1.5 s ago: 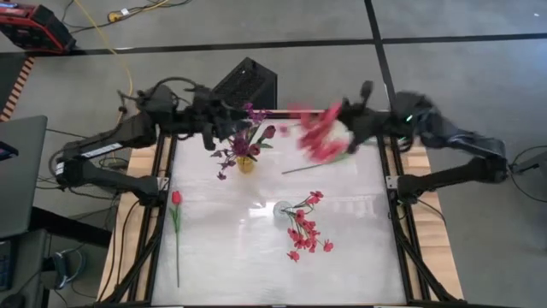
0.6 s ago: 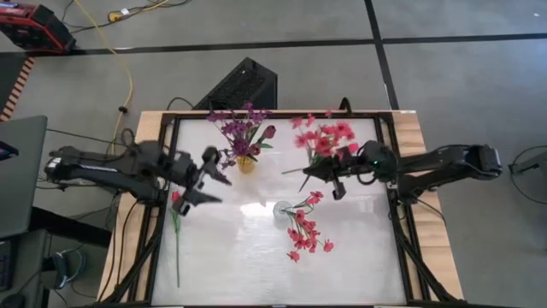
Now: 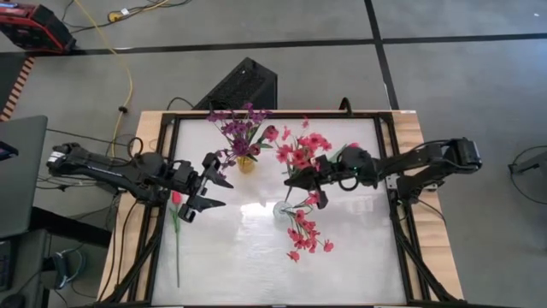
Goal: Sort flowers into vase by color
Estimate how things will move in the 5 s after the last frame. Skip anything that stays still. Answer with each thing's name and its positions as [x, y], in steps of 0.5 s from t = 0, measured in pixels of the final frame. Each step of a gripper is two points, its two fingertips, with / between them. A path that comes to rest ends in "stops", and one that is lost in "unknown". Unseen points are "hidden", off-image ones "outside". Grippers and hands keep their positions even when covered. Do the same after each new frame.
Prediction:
pink blossom spray: [298, 157] [294, 163] [289, 169] [284, 174] [280, 178] [275, 179] [270, 179] stops
pink blossom spray: [305, 226] [304, 227] [304, 228] [302, 229] [300, 229] [296, 230] stops
robot's left gripper: [232, 187]/[226, 203] [233, 188]/[226, 204] [233, 189]/[227, 204] [234, 189]/[227, 204] [234, 190]/[228, 205] [234, 190]/[228, 205] [235, 190]/[228, 205] [236, 192]/[229, 206] [237, 194]/[230, 208] [236, 199]/[230, 213] [227, 217]/[218, 229]
robot's right gripper: [285, 182]/[285, 182] [280, 192]/[280, 192] [279, 194]/[279, 193] [275, 197]/[275, 196] [275, 200]/[275, 199] [278, 203]/[276, 195] [287, 203]/[282, 189] [311, 187]/[308, 175] [318, 171]/[324, 163] [318, 155]/[330, 153] [324, 157]/[336, 162]

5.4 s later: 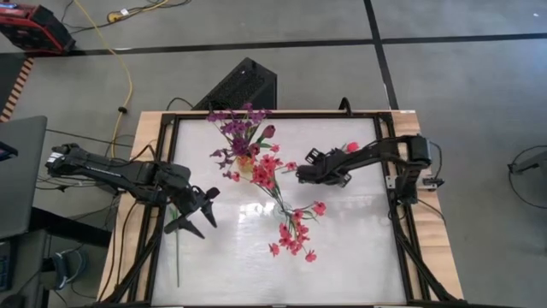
pink blossom spray: [295, 231] [295, 231] [295, 231] [295, 231] [295, 231] [295, 231] [295, 231] [295, 231] [289, 231] [279, 231] [273, 229]
red tulip: [326, 160] [326, 157] [334, 156] [332, 159] [331, 161] [331, 155] [332, 150] [322, 157] [290, 170] [280, 179] [276, 181]
robot's left gripper: [216, 227]/[206, 237] [214, 230]/[203, 239] [212, 231]/[201, 240] [222, 222]/[213, 232] [231, 210]/[223, 222] [234, 202]/[228, 214] stops
robot's right gripper: [323, 159]/[333, 167] [327, 159]/[328, 160] [341, 158]/[341, 158] [334, 151]/[334, 151] [332, 164]/[332, 164] [336, 158]/[336, 158] [334, 144]/[334, 144] [321, 161]/[321, 161] [288, 168]/[288, 168] [282, 179]/[282, 179] [278, 178]/[278, 178]

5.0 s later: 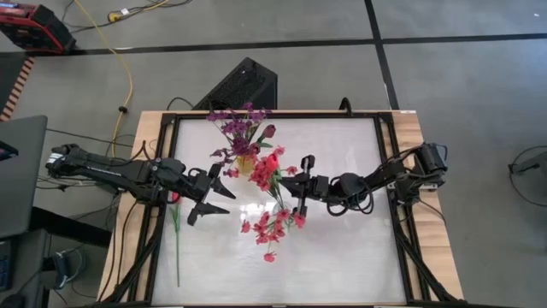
red tulip: [276, 181] [273, 185] [272, 186] [271, 188] [274, 190] stops
red tulip: [177, 233] [177, 233] [177, 233] [177, 233] [177, 233] [177, 233] [177, 233] [177, 233] [177, 233] [188, 227] [216, 208]
robot's left gripper: [235, 198]/[230, 212] [235, 199]/[230, 212] [235, 199]/[230, 212] [235, 199]/[230, 212] [235, 199]/[230, 212] [214, 213]/[217, 220] [196, 233]/[204, 238] [183, 234]/[194, 238] [175, 236]/[186, 240] [182, 236]/[185, 237] [223, 231]/[223, 231]
robot's right gripper: [278, 178]/[278, 178] [276, 180]/[276, 180] [272, 188]/[272, 188] [275, 188]/[277, 183] [290, 195]/[292, 185] [310, 207]/[310, 197] [318, 219]/[317, 208] [324, 222]/[322, 212] [328, 229]/[325, 218] [333, 238]/[330, 227] [333, 240]/[330, 229]

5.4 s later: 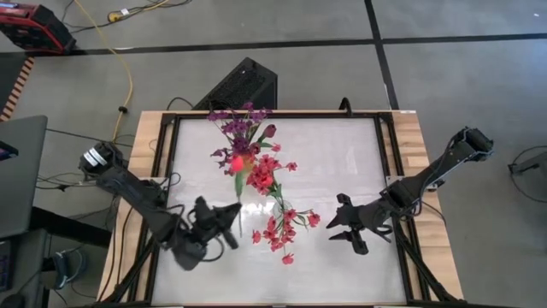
red tulip: [238, 192] [255, 207] [263, 208] [280, 200] [285, 201] [286, 206] [288, 211] stops
robot's left gripper: [240, 204]/[240, 204] [265, 209]/[265, 209] [270, 212]/[270, 212] [281, 202]/[281, 202] [287, 202]/[287, 202] [286, 205]/[287, 207] [264, 209]/[265, 218] [238, 196]/[240, 204] [238, 185]/[238, 193] [224, 177]/[225, 184] [221, 178]/[222, 185]
robot's right gripper: [330, 239]/[327, 228] [332, 239]/[329, 228] [329, 241]/[326, 230] [328, 241]/[326, 230] [328, 241]/[325, 230] [328, 241]/[326, 231] [326, 238]/[324, 227] [323, 222]/[321, 211] [323, 183]/[323, 182] [330, 174]/[330, 174] [331, 167]/[331, 166]

